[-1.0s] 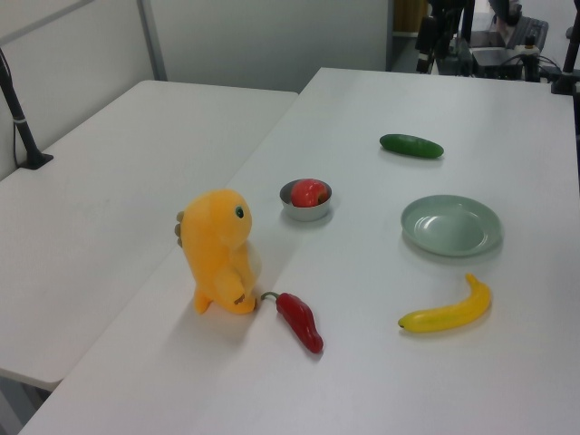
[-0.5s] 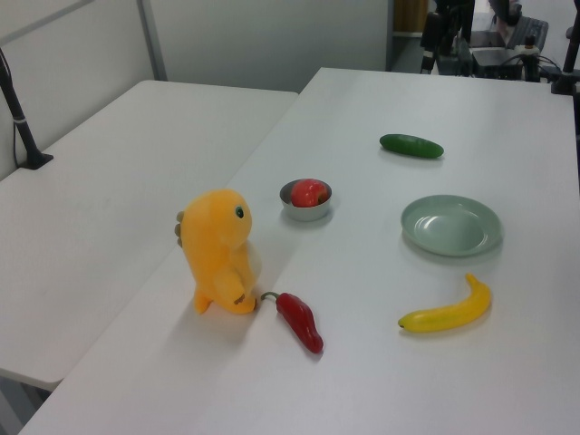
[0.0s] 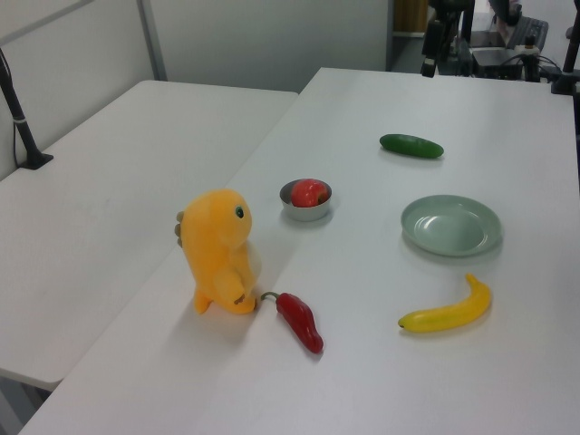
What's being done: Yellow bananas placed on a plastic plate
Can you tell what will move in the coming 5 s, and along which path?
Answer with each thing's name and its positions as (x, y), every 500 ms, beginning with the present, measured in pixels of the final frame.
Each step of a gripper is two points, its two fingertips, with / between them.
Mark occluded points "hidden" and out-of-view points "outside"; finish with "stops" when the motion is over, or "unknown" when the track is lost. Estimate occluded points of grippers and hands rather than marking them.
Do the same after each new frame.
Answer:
yellow banana: (451, 313) (451, 313) (451, 313) (451, 313) (451, 313) (451, 313) (450, 312) (446, 312) (428, 272) (436, 195) (449, 189)
gripper: (440, 63)/(428, 77) (422, 80)/(419, 97) (424, 133)/(436, 156) (430, 199)/(452, 225) (444, 254)/(472, 282) (442, 281)/(470, 311) (440, 303)/(462, 328) (445, 313)/(454, 323) (427, 282)/(435, 292) (435, 197)/(439, 207) (448, 193)/(451, 202)

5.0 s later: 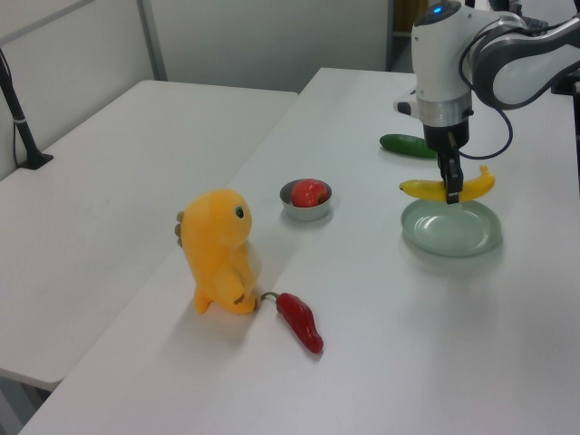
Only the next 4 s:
yellow banana: (449, 188) (462, 211) (466, 229) stops
gripper: (449, 193)/(452, 202) (464, 208)/(467, 218) (451, 192)/(457, 218) (437, 161)/(438, 186) (436, 86)/(423, 101) (434, 52)/(417, 62) (424, 70)/(409, 82) stops

